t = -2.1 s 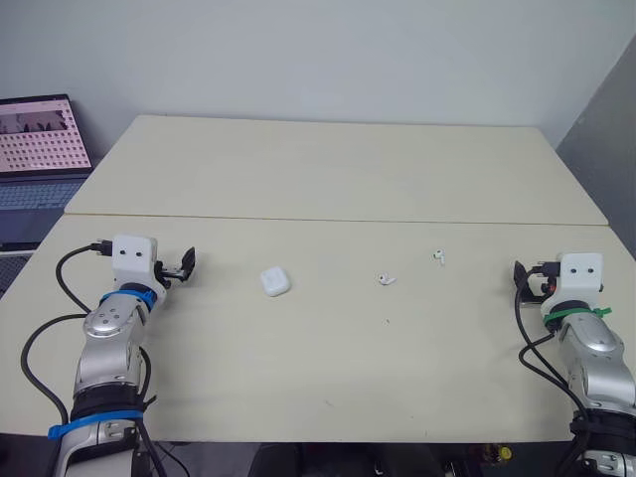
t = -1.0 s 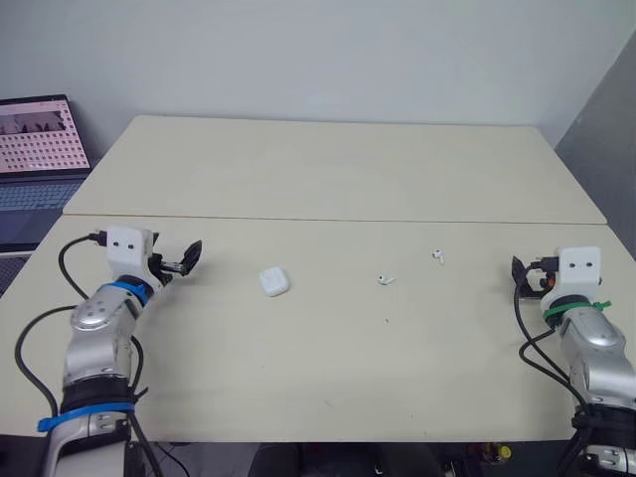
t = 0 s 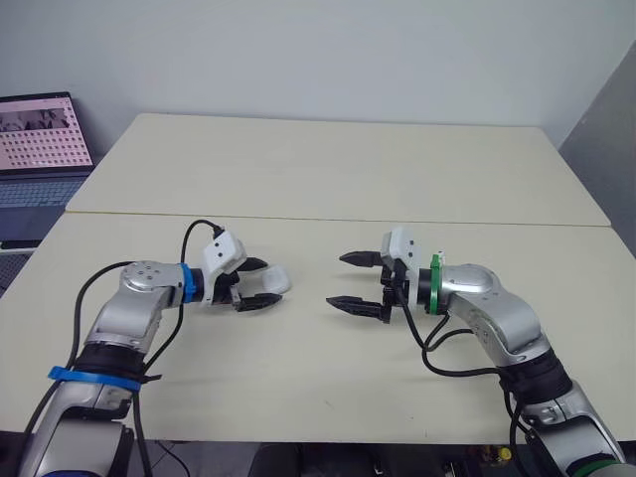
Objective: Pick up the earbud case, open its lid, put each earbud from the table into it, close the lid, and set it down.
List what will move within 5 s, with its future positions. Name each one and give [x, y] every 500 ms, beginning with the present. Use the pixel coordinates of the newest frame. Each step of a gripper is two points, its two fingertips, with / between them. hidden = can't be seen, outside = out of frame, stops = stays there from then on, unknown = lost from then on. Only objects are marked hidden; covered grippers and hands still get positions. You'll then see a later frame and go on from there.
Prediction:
white earbud case: [275, 281] [277, 283] [312, 250] [326, 237] [328, 236] [345, 231] [342, 239] [329, 244] [328, 243] [328, 239] [328, 233]
left gripper: [283, 297]/[268, 264] [285, 299]/[272, 270] [315, 268]/[313, 232] [325, 256]/[329, 219] [327, 255]/[330, 217] [324, 253]/[322, 207] [325, 251]/[323, 214] [327, 253]/[329, 228] [327, 254]/[328, 234] [329, 249]/[327, 233] [332, 242]/[327, 229]
right gripper: [326, 300]/[338, 258] [335, 293]/[349, 254] [327, 268]/[345, 245] [313, 258]/[330, 240] [313, 252]/[326, 240] [333, 244]/[343, 234] [334, 252]/[345, 236] [325, 257]/[335, 239] [324, 255]/[335, 237] [329, 249]/[345, 226] [338, 239]/[361, 207]

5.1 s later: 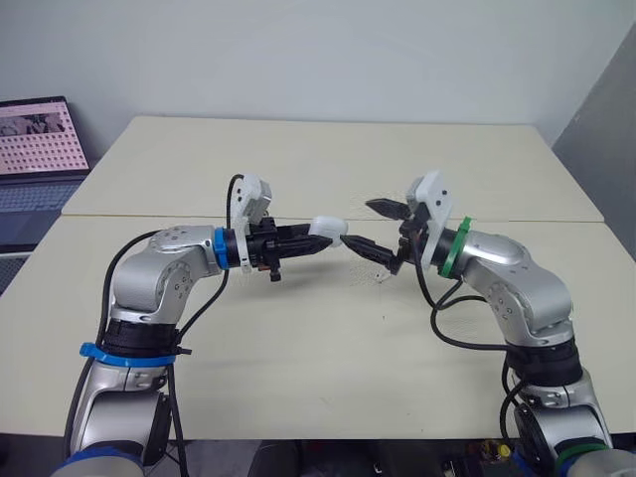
white earbud case: [328, 232] [329, 231] [301, 207] [306, 213] [308, 212] [304, 220] [303, 224] [304, 225] [305, 227] [313, 220] [325, 205]
white earbud: [386, 280] [386, 280] [386, 280] [386, 280] [385, 279] [483, 304] [524, 320] [533, 325] [531, 323] [476, 282] [386, 216]
left gripper: [333, 241]/[327, 229] [334, 243]/[327, 232] [310, 219]/[302, 210] [315, 224]/[306, 215] [317, 224]/[307, 215] [313, 230]/[303, 222] [313, 234]/[303, 226] [315, 235]/[304, 227] [315, 237]/[304, 229] [323, 230]/[312, 222] [337, 215]/[324, 207]
right gripper: [340, 236]/[365, 203] [343, 208]/[370, 181] [365, 290]/[383, 258] [370, 297]/[377, 263] [376, 286]/[378, 272] [478, 310]/[477, 299] [519, 329]/[519, 310] [528, 336]/[529, 314] [525, 333]/[527, 317] [469, 288]/[472, 278] [379, 217]/[385, 211]

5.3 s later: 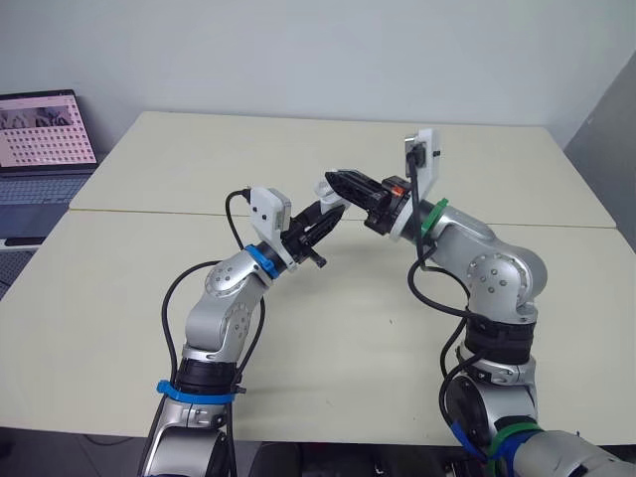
white earbud case: [333, 196] [335, 197] [337, 198] [340, 195] [322, 197] [306, 202] [299, 206] [299, 212] [300, 211] [305, 210] [309, 211]
white earbud: [332, 176] hidden hidden [364, 274] [425, 309] [437, 316] stops
left gripper: [345, 206]/[332, 198] [346, 208]/[333, 200] [347, 210]/[334, 201] [350, 207]/[336, 199] [332, 208]/[319, 200] [317, 213]/[305, 204] [310, 217]/[298, 208] [310, 223]/[298, 214] [311, 222]/[299, 213] [317, 222]/[304, 212] [320, 222]/[307, 213]
right gripper: [325, 174]/[333, 171] [322, 182]/[330, 179] [319, 190]/[328, 186] [323, 197]/[348, 193] [350, 169]/[379, 167] [407, 248]/[411, 221] [448, 322]/[425, 279] [453, 335]/[420, 304] [444, 332]/[417, 309] [435, 326]/[417, 310] [436, 319]/[427, 312]

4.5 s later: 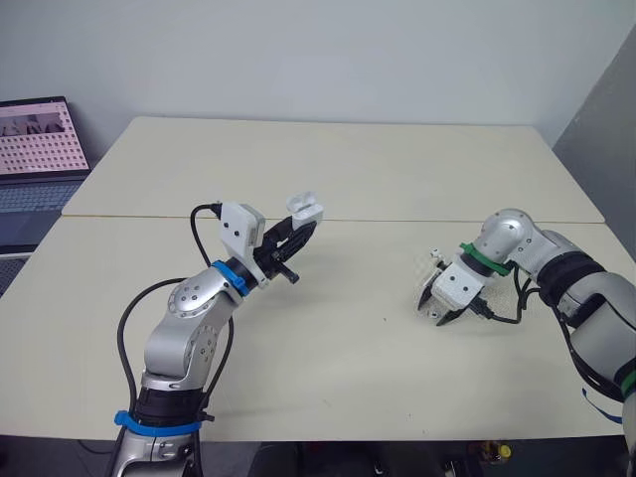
white earbud case: [305, 210] [309, 211] [305, 222] [314, 217] [313, 221] [310, 226] [311, 229] [313, 235] [312, 237] stops
white earbud: [435, 314] [435, 313] [470, 315] [485, 309] [486, 310] [492, 314] [488, 311] stops
left gripper: [317, 222]/[304, 212] [320, 222]/[307, 213] [317, 231]/[304, 223] [324, 228]/[312, 219] [323, 232]/[311, 223] [321, 236]/[309, 228] [321, 238]/[309, 231] [324, 244]/[311, 236] [322, 247]/[310, 238] stops
right gripper: [435, 326]/[417, 310] [436, 319]/[427, 312] [463, 320]/[466, 310] [477, 307]/[485, 303] [468, 316]/[490, 302] [476, 297]/[494, 281] [479, 317]/[488, 293] [486, 317]/[493, 293] [482, 322]/[488, 299] [481, 318]/[484, 307] [480, 316]/[483, 306]

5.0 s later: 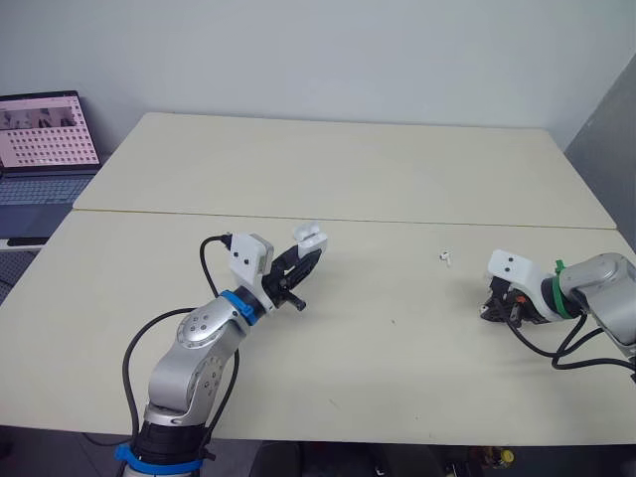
white earbud case: [310, 240] [310, 240] [323, 218] [336, 197] [336, 192] [337, 192] [337, 193] [326, 207] [320, 207] stops
white earbud: [486, 310] [474, 306] [412, 238] [351, 170] [335, 181] [334, 183] hidden [321, 209] [316, 206] stops
left gripper: [321, 249]/[308, 241] [322, 249]/[309, 241] [334, 229]/[321, 221] [347, 209]/[333, 200] [348, 203]/[335, 194] [349, 204]/[336, 195] [349, 205]/[335, 196] [336, 218]/[323, 209] [330, 218]/[318, 209] stops
right gripper: [480, 316]/[483, 306] [469, 311]/[472, 302] [405, 240]/[411, 234] [342, 169]/[351, 166] [327, 182]/[337, 178] [326, 184]/[336, 180] [320, 188]/[339, 183] [377, 160]/[398, 154] [416, 220]/[441, 214] [427, 245]/[447, 240] [433, 255]/[444, 252]

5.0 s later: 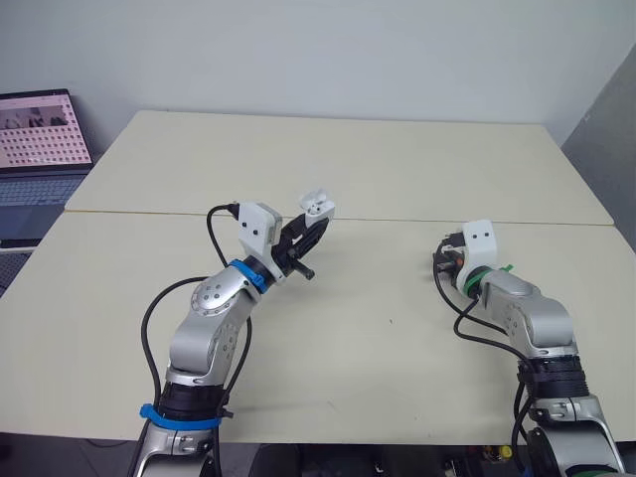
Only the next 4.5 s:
white earbud case: [318, 207] [319, 210] [317, 218] [315, 217] [320, 215] [339, 208] [344, 207] [345, 210] [344, 213] [362, 241]
white earbud: [314, 206] [315, 210] [313, 218] [311, 217] [316, 215] [334, 208] [339, 207] [340, 211] [339, 212] [356, 240]
white earbud: [442, 257] hidden [532, 322] [537, 324] [506, 299] [390, 199] [356, 188] [355, 199] [352, 208] [369, 238]
left gripper: [329, 218]/[316, 209] [330, 221]/[317, 212] [328, 227]/[314, 219] [326, 226]/[313, 218] [331, 225]/[317, 216] [349, 220]/[336, 210] [354, 218]/[341, 209] [356, 222]/[342, 213] [354, 225]/[341, 215] [370, 256]/[358, 243]
right gripper: [433, 255]/[444, 252] [469, 284]/[473, 277] [527, 329]/[525, 318] [532, 332]/[529, 316] [502, 304]/[502, 294] [383, 196]/[390, 191] [349, 187]/[357, 180] [348, 199]/[356, 190] [370, 208]/[379, 198] [371, 230]/[378, 222]

